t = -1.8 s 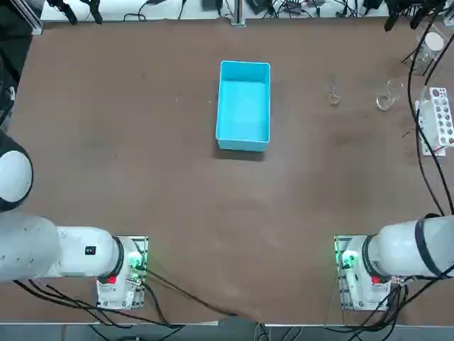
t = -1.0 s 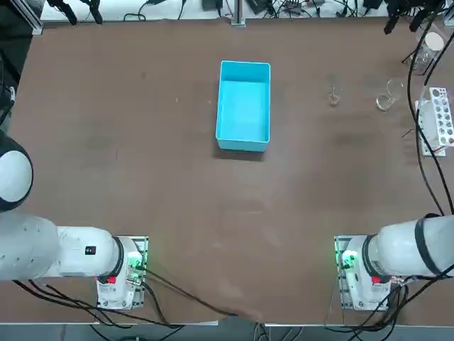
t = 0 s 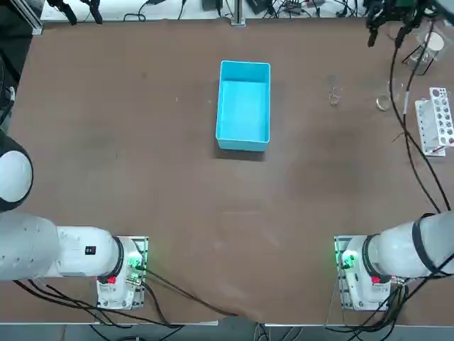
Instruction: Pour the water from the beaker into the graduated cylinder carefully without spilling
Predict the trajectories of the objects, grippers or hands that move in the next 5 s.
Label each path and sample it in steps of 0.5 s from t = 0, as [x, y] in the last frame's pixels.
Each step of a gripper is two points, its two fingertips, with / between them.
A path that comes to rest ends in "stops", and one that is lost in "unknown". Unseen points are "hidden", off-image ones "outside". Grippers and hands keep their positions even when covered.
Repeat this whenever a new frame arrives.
small clear glass beaker: [335, 95] [335, 95] [335, 95] [335, 95] hidden hidden hidden hidden hidden hidden [360, 60]
right gripper: [370, 45]/[397, 47] [332, 57]/[353, 65] [315, 68]/[330, 82] [317, 80]/[329, 98] [323, 85]/[332, 105] [327, 87]/[334, 108] [329, 87]/[335, 107] [331, 88]/[336, 105] [332, 90]/[338, 104] [333, 89]/[339, 102] [351, 71]/[359, 83]

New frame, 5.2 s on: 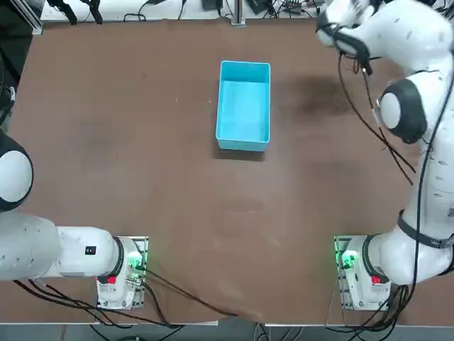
small clear glass beaker: [360, 60] [378, 54] [384, 56] [387, 60] [392, 63] [394, 68] [397, 74] [400, 75] [403, 76] [406, 76] [405, 68]
right gripper: [360, 63]/[370, 74] [379, 60]/[387, 72] [387, 65]/[394, 77] [387, 69]/[393, 82] [388, 71]/[394, 85] [388, 74]/[395, 89] [388, 77]/[396, 92] [389, 77]/[397, 93] [391, 77]/[398, 93] [394, 76]/[400, 93] [394, 69]/[402, 85]

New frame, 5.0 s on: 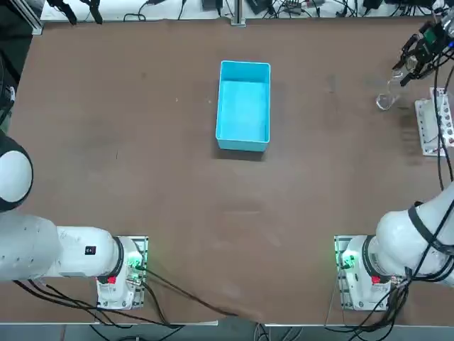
small clear glass beaker: [405, 68] [392, 55] [369, 65] [346, 75] hidden hidden hidden hidden hidden hidden [335, 94]
right gripper: [394, 69]/[402, 85] [387, 59]/[395, 73] [365, 67]/[374, 80] [343, 75]/[353, 87] [339, 80]/[349, 92] [335, 85]/[344, 97] [331, 90]/[340, 102] [326, 83]/[338, 101] [330, 73]/[342, 90] [336, 62]/[349, 76] [345, 51]/[360, 61]

